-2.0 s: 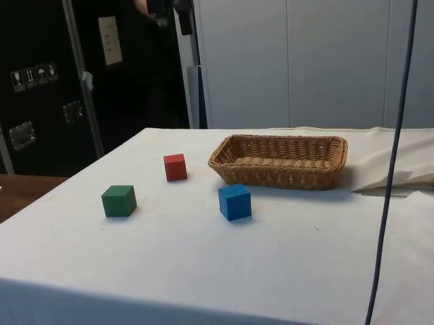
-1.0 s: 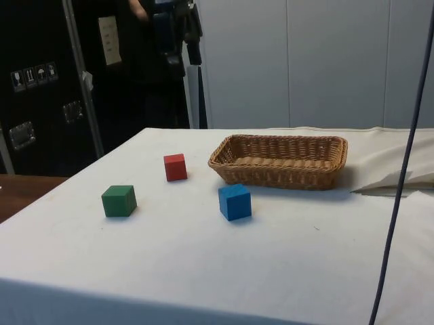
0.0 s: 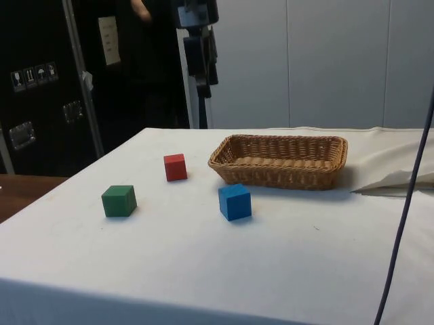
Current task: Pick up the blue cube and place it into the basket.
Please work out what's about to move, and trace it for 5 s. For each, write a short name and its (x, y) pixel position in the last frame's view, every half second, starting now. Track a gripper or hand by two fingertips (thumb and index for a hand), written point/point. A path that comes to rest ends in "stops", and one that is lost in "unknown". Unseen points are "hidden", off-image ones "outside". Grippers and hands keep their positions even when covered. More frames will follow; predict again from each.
blue cube: (235, 202) (235, 202) (235, 202) (235, 202) (235, 202) (235, 202) (235, 202) (235, 202) (234, 201) (230, 185) (227, 167)
robot gripper: (205, 97)/(213, 84) (211, 115)/(216, 100) (221, 134)/(223, 116) (229, 153)/(228, 132) (233, 172)/(229, 152) (238, 191)/(230, 172) (242, 206)/(231, 187) (245, 214)/(233, 196) (243, 216)/(233, 202) (239, 198)/(229, 186) (235, 182)/(226, 169)

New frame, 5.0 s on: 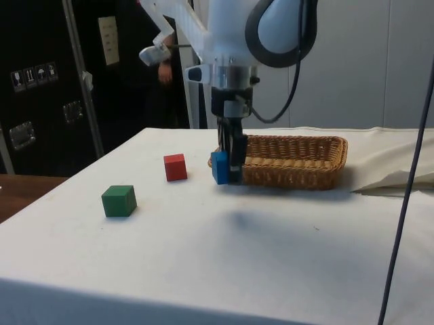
blue cube: (227, 167) (229, 152) (238, 142) (246, 133) (254, 125) (262, 120) (268, 122) (274, 127) (279, 129) (283, 140) (284, 150)
robot gripper: (235, 182)/(226, 169) (238, 166)/(229, 154) (247, 155)/(237, 143) (255, 147)/(244, 135) (264, 138)/(252, 128) (271, 133)/(259, 123) (277, 134)/(266, 125) (283, 138)/(271, 129) (288, 141)/(276, 132) (292, 151)/(280, 142) (292, 162)/(280, 152)

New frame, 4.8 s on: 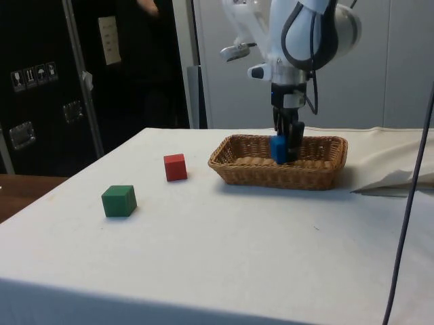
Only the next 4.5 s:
robot gripper: (292, 161)/(281, 152) (292, 163)/(280, 154) (291, 165)/(279, 156) (290, 168)/(279, 157) (291, 167)/(278, 153) (289, 157)/(275, 143) (283, 139)/(272, 127) (278, 123)/(268, 112) (272, 111)/(262, 101) (263, 103)/(253, 94)
human hand with wristwatch on the right: outside outside outside (124, 17)/(124, 24) (140, 52)/(143, 59) (134, 47)/(136, 54) (140, 49)/(144, 59) (149, 65)/(157, 76) (175, 77)/(181, 86) (176, 77)/(182, 85)
human hand on the left: outside outside outside outside (133, 65)/(131, 71) (143, 61)/(141, 67) (146, 60)/(144, 66) outside (140, 55)/(139, 60) (110, 11)/(107, 15)

